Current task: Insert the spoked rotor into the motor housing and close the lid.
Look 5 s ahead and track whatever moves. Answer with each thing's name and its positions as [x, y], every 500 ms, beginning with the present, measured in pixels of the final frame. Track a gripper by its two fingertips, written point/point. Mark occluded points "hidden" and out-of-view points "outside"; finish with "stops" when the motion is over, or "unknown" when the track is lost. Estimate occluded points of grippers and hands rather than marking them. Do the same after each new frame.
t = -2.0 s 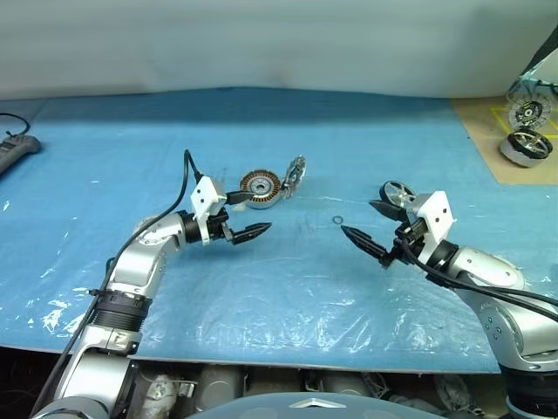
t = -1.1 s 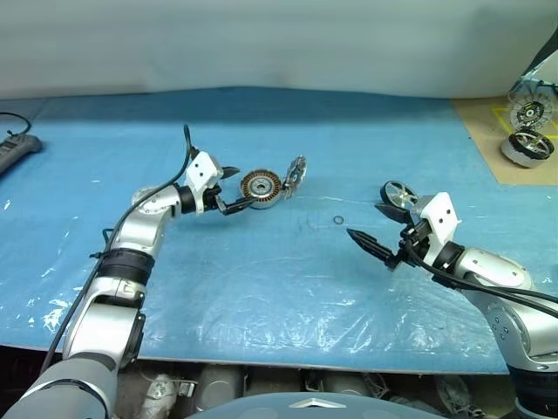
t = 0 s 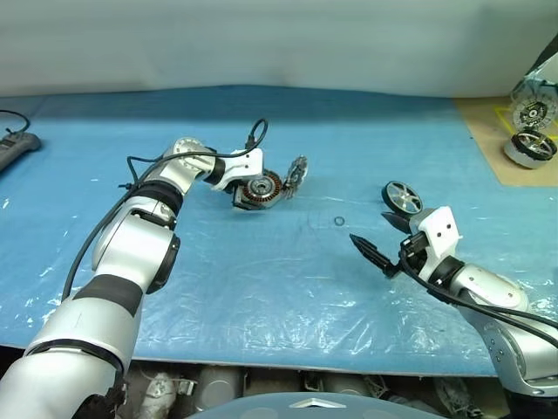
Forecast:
motor housing with copper coils: [261, 189] [261, 189] [264, 187] [262, 189] [268, 192] [276, 197] [284, 202] [284, 203] [285, 202] stops
round motor lid with circuit board: [296, 175] [296, 175] [294, 189] [292, 188] [300, 183] [310, 183] [320, 182] [320, 179] [321, 178] stops
left gripper: [265, 208]/[264, 177] [261, 212]/[263, 183] [264, 206]/[265, 186] [259, 208]/[261, 187] [268, 212]/[267, 191] [279, 219]/[274, 199] [291, 226]/[282, 206] [274, 222]/[274, 194] [283, 223]/[284, 195] [278, 222]/[283, 195] [279, 218]/[284, 193]
right gripper: [350, 234]/[381, 213] [355, 237]/[388, 217] [355, 236]/[389, 216] [356, 235]/[390, 215] [356, 237]/[389, 217] [355, 241]/[389, 221] [353, 245]/[388, 224] [351, 244]/[385, 223] [350, 248]/[384, 228] [353, 252]/[387, 233] [356, 253]/[390, 236]

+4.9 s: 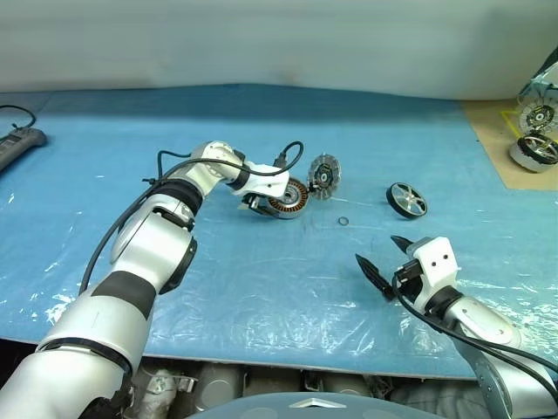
motor housing with copper coils: [288, 198] [288, 198] [279, 200] [291, 205] [293, 215] [289, 228] [288, 229] [288, 228] [288, 227] [290, 227] [288, 221]
round motor lid with circuit board: [324, 176] [324, 176] [315, 179] [318, 175] [316, 178] [307, 191] [313, 196] [314, 194] stops
left gripper: [279, 216]/[283, 192] [278, 223]/[284, 197] [271, 219]/[280, 200] [288, 225]/[292, 206] [297, 235]/[296, 215] [297, 247]/[292, 225] [285, 247]/[287, 221] [273, 237]/[291, 210] [261, 239]/[284, 215] [262, 242]/[286, 221] [268, 238]/[287, 218]
right gripper: [356, 254]/[390, 237] [356, 251]/[391, 234] [356, 251]/[391, 234] [351, 254]/[385, 236] [346, 258]/[381, 240] [342, 257]/[375, 237] [342, 257]/[375, 237] [341, 256]/[374, 235] [344, 262]/[377, 243] stops

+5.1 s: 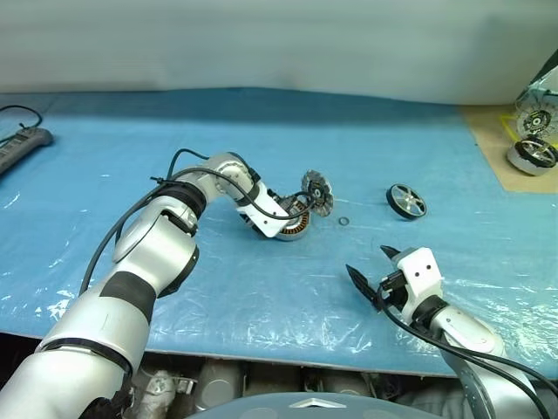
motor housing with copper coils: [288, 219] [288, 215] [295, 220] [295, 224] [294, 229] [296, 238] [298, 237] [298, 237] [296, 232] stops
round motor lid with circuit board: [317, 193] [313, 183] [309, 182] [303, 185] [296, 189] [314, 200] [316, 199] [316, 199] [312, 195] stops
left gripper: [269, 237]/[287, 217] [277, 234]/[288, 215] [289, 241]/[295, 219] [300, 248]/[298, 224] [310, 258]/[297, 230] [313, 236]/[308, 215] [258, 252]/[262, 221] [262, 258]/[262, 222] [266, 275]/[262, 236] [269, 265]/[265, 226] [271, 263]/[264, 226]
right gripper: [346, 264]/[380, 246] [345, 263]/[379, 245] [340, 266]/[373, 247] [339, 270]/[370, 250] [337, 272]/[370, 253] [337, 266]/[369, 245] [332, 241]/[364, 224] [323, 265]/[331, 223] [326, 269]/[320, 225] [317, 261]/[307, 219] [314, 259]/[302, 220]

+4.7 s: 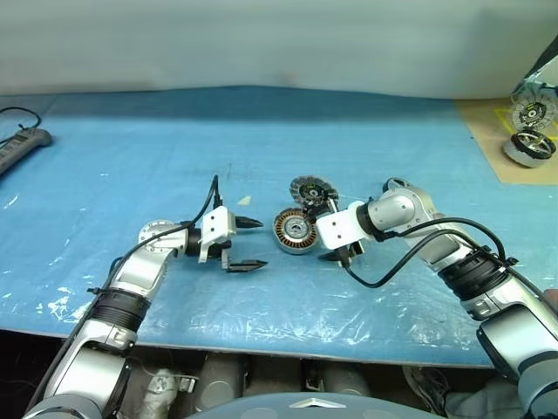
round motor lid with circuit board: [314, 194] [313, 193] [312, 193] [310, 193] [312, 187] [304, 194] [297, 192] [298, 194] [300, 195] stops
left gripper: [269, 263]/[264, 225] [273, 263]/[264, 227] [277, 264]/[263, 229] [288, 251]/[270, 218] [289, 242]/[269, 209] [289, 243]/[270, 211] [297, 244]/[279, 211] [291, 247]/[274, 213] [290, 244]/[272, 212] [291, 239]/[270, 210] [290, 243]/[267, 215]
right gripper: [316, 258]/[305, 217] [312, 260]/[299, 221] [308, 262]/[293, 225] [304, 256]/[293, 228] [310, 246]/[302, 223] [318, 248]/[305, 232] [313, 247]/[302, 231] [309, 250]/[295, 230] [315, 241]/[312, 223] [324, 229]/[335, 214] [325, 224]/[347, 209]

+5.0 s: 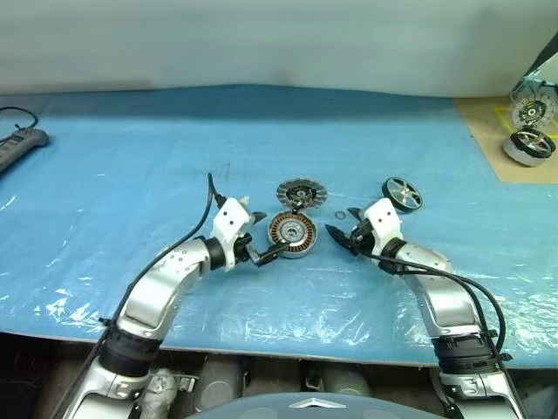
small black ring washer: [341, 215] [338, 212] [338, 212] [338, 212] [336, 213] [336, 213] [337, 214] [334, 222] [307, 231] [294, 233] [294, 232]
left gripper: [290, 243]/[267, 215] [299, 248]/[277, 216] [298, 251]/[277, 219] [290, 257]/[270, 225] [288, 259]/[268, 228] [292, 254]/[273, 223] [291, 257]/[272, 226] [290, 257]/[272, 225] [289, 253]/[271, 220] [285, 253]/[266, 221] [284, 256]/[265, 225]
right gripper: [325, 224]/[347, 209] [327, 222]/[349, 209] [325, 218]/[347, 207] [326, 215]/[343, 208] [331, 217]/[341, 212] [326, 216]/[346, 207] [331, 215]/[343, 209] [329, 222]/[337, 217] [303, 233]/[309, 226] [290, 234]/[294, 228] [292, 235]/[295, 227]

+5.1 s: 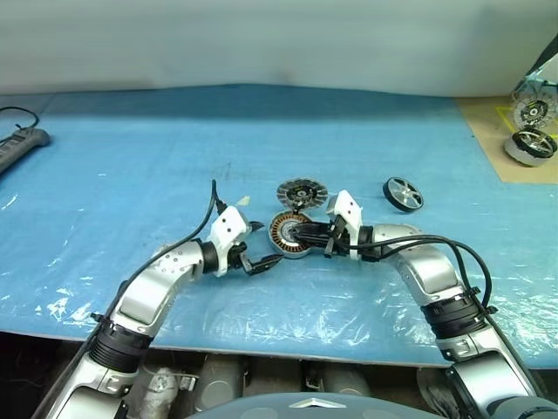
right gripper: [292, 235]/[295, 226] [291, 233]/[294, 224] [288, 237]/[294, 222] [289, 229]/[294, 220] [293, 233]/[297, 229] [293, 238]/[297, 234] [290, 233]/[295, 229] [290, 234]/[294, 230] [290, 225]/[294, 221] [291, 230]/[295, 226] [336, 223]/[345, 217]

